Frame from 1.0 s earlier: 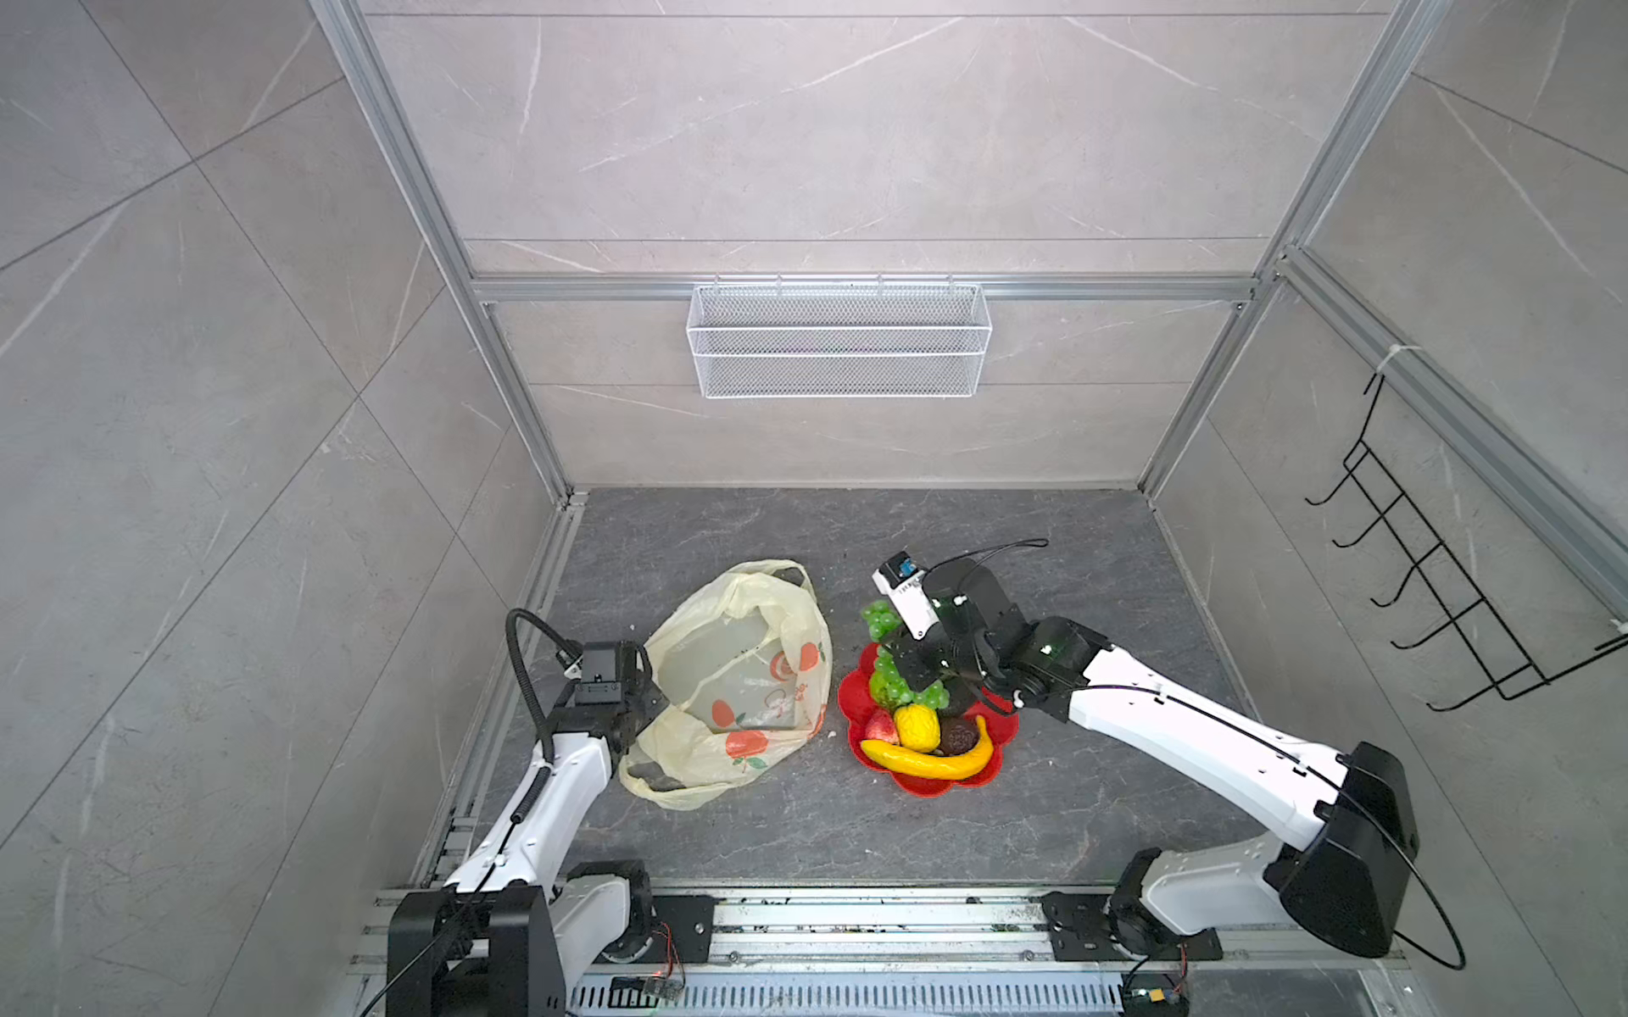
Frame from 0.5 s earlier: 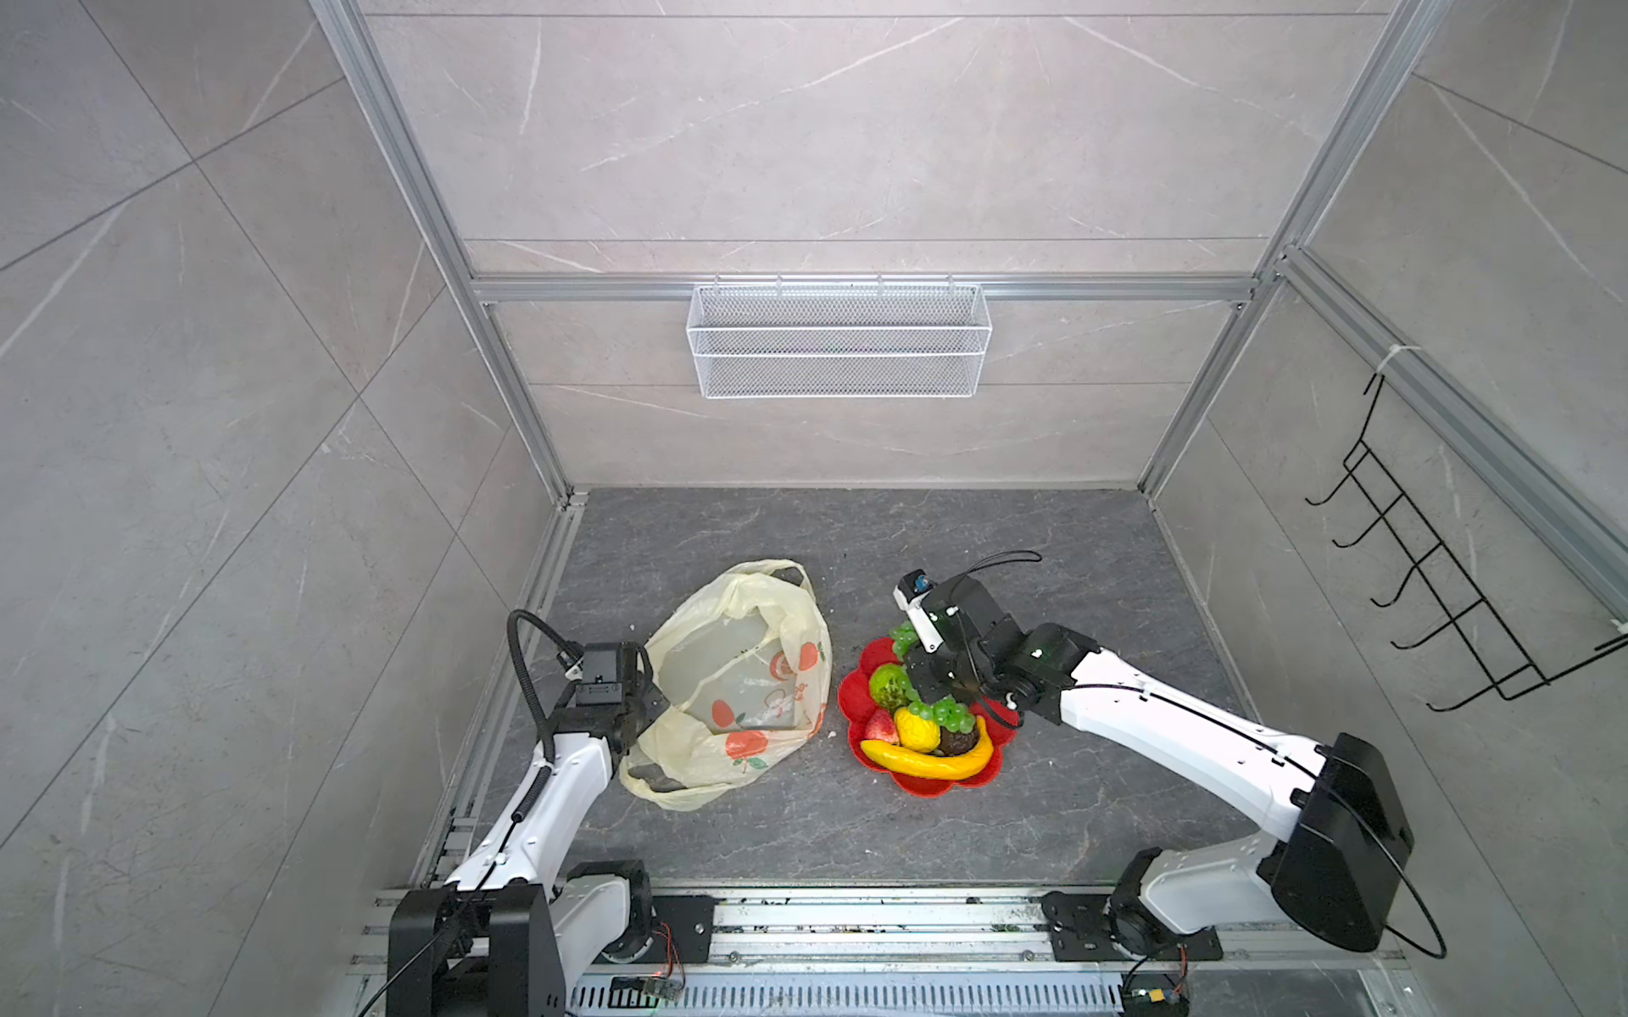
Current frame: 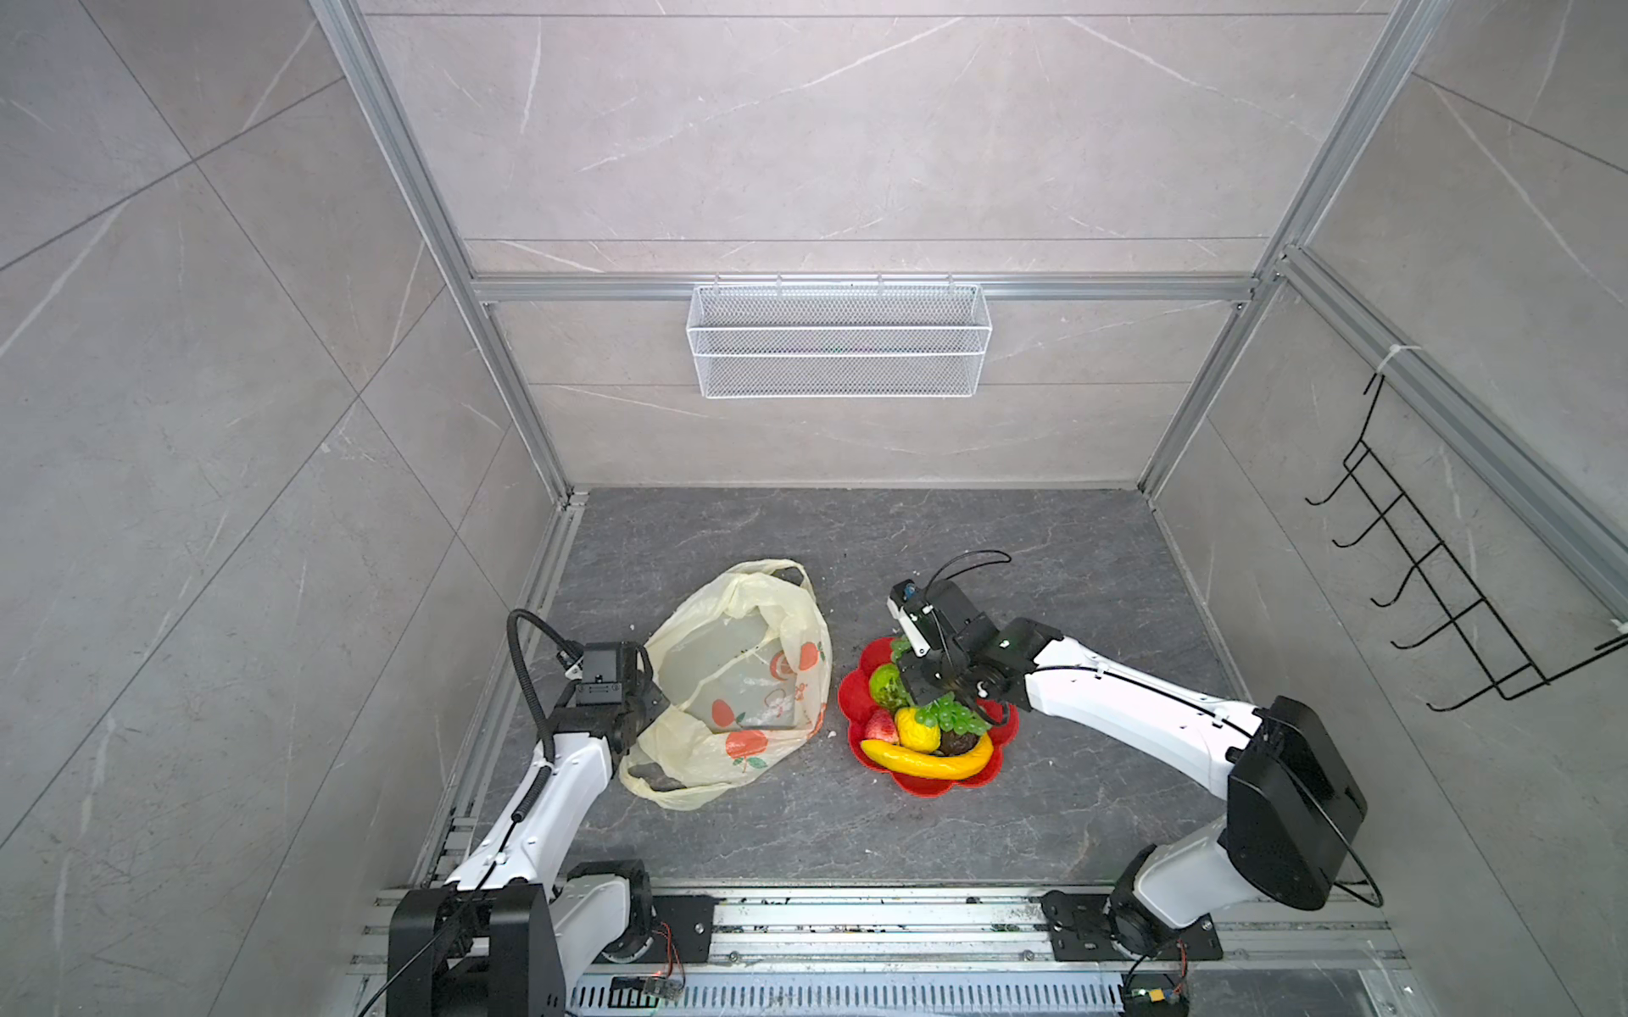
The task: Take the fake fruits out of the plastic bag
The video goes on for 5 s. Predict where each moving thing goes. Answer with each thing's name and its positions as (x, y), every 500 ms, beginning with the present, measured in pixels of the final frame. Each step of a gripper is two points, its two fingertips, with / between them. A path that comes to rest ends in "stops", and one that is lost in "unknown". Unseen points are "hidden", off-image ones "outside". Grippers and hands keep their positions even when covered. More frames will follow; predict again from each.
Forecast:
cream printed plastic bag: (730, 684) (730, 684) (730, 684) (730, 684) (738, 668) (803, 587) (869, 511) (889, 513) stops
left gripper: (664, 697)/(659, 707) (664, 697)/(659, 707) (664, 697)/(659, 707) (666, 697)/(661, 707) (671, 670)/(665, 680) (740, 572)/(736, 584) (811, 482)/(809, 495) (823, 490)/(821, 505) (797, 543)/(796, 573) (761, 661)/(768, 699) (753, 659)/(761, 699)
right gripper: (916, 694)/(933, 679) (917, 694)/(936, 678) (910, 694)/(938, 672) (908, 690)/(939, 667) (933, 671)/(930, 636) (969, 684)/(964, 647) (1002, 703)/(1002, 668) (1012, 709)/(1012, 676) (1027, 709)/(1021, 680) (1012, 714)/(997, 689) (979, 709)/(969, 692)

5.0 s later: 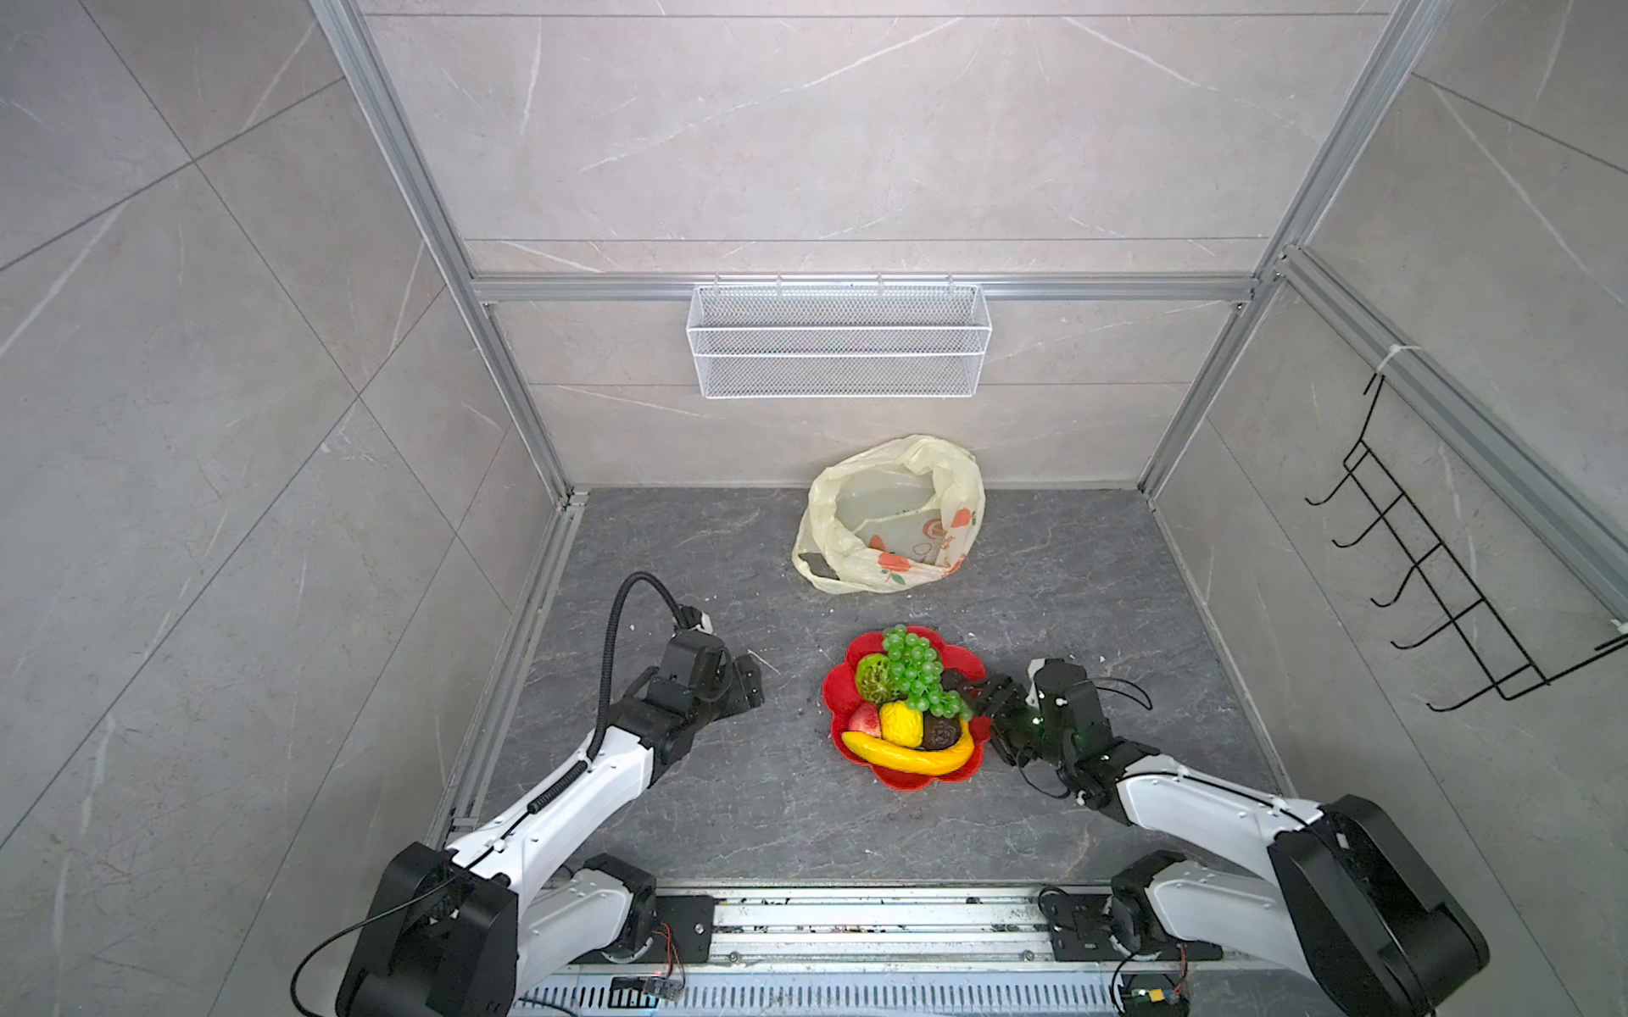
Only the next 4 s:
green grape bunch: (921, 674) (886, 659) (862, 650) stops
red flower-shaped bowl: (911, 707) (877, 694) (854, 686) stops
yellow banana: (911, 753) (879, 738) (857, 729) stops
yellow lemon: (900, 725) (869, 710) (847, 701) stops
red apple: (865, 720) (833, 710) (811, 704) stops
bumpy green fruit: (875, 676) (842, 667) (819, 660) stops
dark avocado: (939, 730) (907, 714) (885, 704) stops
small dark fruit: (954, 681) (917, 665) (892, 655) stops
left gripper: (753, 659)/(761, 699) (739, 663)/(748, 706) (730, 668)/(740, 711) (730, 671)/(738, 714) (695, 639)/(711, 684) (675, 624)/(693, 668) (675, 633)/(689, 672) stops
right gripper: (979, 709)/(969, 692) (946, 692)/(936, 676) (923, 679)/(913, 664) (916, 674)/(906, 659) (982, 663)/(987, 630) (1024, 658)/(1035, 616) (1027, 663)/(1035, 624) stops

